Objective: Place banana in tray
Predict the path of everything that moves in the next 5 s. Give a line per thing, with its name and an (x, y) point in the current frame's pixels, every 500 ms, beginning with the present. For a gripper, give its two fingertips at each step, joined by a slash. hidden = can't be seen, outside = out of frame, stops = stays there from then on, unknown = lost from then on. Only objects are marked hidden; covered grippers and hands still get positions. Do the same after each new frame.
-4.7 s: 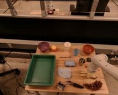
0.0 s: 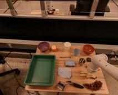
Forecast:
yellow banana peel: (88, 75) (88, 75) (88, 75) (88, 75) (88, 75) (88, 75) (89, 74) (89, 73) (90, 73) (91, 72) (86, 71)
robot's right gripper: (88, 78)/(86, 68) (88, 78)/(85, 67) (88, 79)/(86, 67) (89, 78)/(87, 67) (89, 79)/(86, 67) (89, 76)/(88, 70) (88, 73)/(88, 72) (88, 72)/(88, 71) (89, 72)/(89, 71) (91, 71)/(90, 70) (85, 70)/(85, 69)

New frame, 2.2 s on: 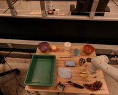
yellow banana peel: (88, 75) (88, 74) (89, 74) (90, 73) (91, 72) (91, 72) (83, 70) (76, 69) (70, 68) (62, 68) (53, 69)
robot's right gripper: (89, 78)/(86, 68) (88, 75)/(88, 71) (88, 73)/(88, 72) (89, 72)/(88, 71) (90, 71)/(89, 71) (90, 71)/(90, 70) (81, 69)/(81, 68) (72, 68)/(72, 67) (68, 66)/(68, 65) (61, 66)/(60, 66) (54, 67)/(54, 66)

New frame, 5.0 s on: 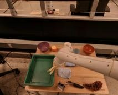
yellow banana peel: (53, 69) (48, 69) (44, 70) stops
robot's right gripper: (54, 67)/(54, 66) (49, 67)/(49, 67) (45, 67)/(44, 67) (43, 67)/(42, 67) (43, 68)/(42, 67) (43, 68)/(42, 67) (45, 69)/(42, 66) (46, 69)/(43, 66) (47, 69)/(44, 66) (47, 69)/(44, 66) (49, 71)/(40, 63)

